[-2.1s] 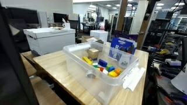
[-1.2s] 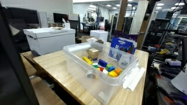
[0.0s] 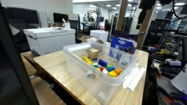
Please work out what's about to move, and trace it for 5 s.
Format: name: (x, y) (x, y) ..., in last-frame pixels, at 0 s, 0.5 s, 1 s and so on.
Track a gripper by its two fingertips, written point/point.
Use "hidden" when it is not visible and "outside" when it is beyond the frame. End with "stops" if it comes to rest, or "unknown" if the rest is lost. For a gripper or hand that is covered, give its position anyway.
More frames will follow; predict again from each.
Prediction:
gripper: (138, 26)/(137, 29) (132, 27)/(130, 31) (123, 27)/(121, 31) (115, 30)/(113, 34) (108, 30)/(105, 34) (107, 30)/(104, 34) (106, 30)/(103, 34) (105, 34)/(102, 38) (102, 36)/(99, 40) (100, 36)/(98, 40) (98, 38)/(97, 41)

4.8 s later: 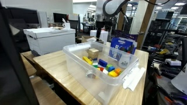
brown cardboard box: (92, 43) (92, 43) (93, 43) (102, 47) (105, 48) stops
gripper: (99, 37)/(97, 41) (97, 39)/(97, 42) (100, 41)/(100, 41) (106, 43)/(106, 43) (98, 40)/(98, 41) (99, 37)/(98, 39) (103, 35)/(99, 40) (106, 38)/(101, 43) (107, 42)/(101, 47) (104, 44)/(98, 48) (100, 44)/(94, 48)

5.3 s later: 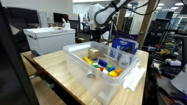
brown cardboard box: (105, 48) (105, 48) (105, 48) (103, 48) (103, 48) (100, 47) (96, 46) (92, 43) (88, 41) (85, 37) (86, 33)
gripper: (98, 44)/(93, 48) (96, 45)/(93, 48) (92, 47)/(92, 50) (89, 48)/(91, 52) (89, 50)/(94, 53) (91, 51)/(98, 53) (91, 50)/(100, 51) (88, 46)/(96, 47) (85, 40)/(93, 42) (83, 38)/(92, 40) (84, 36)/(92, 39)

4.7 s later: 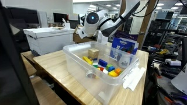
brown cardboard box: (85, 35) (87, 32) (89, 28) (89, 25) (88, 23) (87, 21) (86, 19) (87, 17) (92, 16) (95, 17) (95, 16)
gripper: (83, 37)/(92, 40) (85, 34)/(93, 37) (88, 30)/(96, 33) (89, 29)/(98, 31) (88, 29)/(97, 30) (87, 27)/(97, 27) (86, 25)/(95, 25) (86, 24)/(95, 24) (90, 22)/(99, 22) (93, 22)/(101, 23) (92, 22)/(101, 23)

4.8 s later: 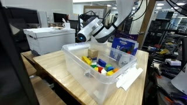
brown cardboard box: (96, 16) (94, 15) (93, 12) (91, 10) hidden hidden hidden hidden hidden (100, 0) (102, 1)
gripper: (93, 22)/(101, 23) (91, 20)/(100, 22) (89, 18)/(98, 20) (88, 16)/(97, 19) (87, 11)/(96, 14) (87, 6)/(96, 10) (87, 2)/(96, 7) outside/(97, 3) outside outside outside

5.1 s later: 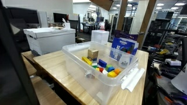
brown cardboard box: (102, 1) (104, 2) (105, 2) (105, 2) (105, 2) (104, 1) (103, 1) (106, 0) (109, 0) hidden hidden
gripper: outside outside outside/(110, 1) outside/(109, 2) outside/(107, 2) outside outside outside outside outside outside

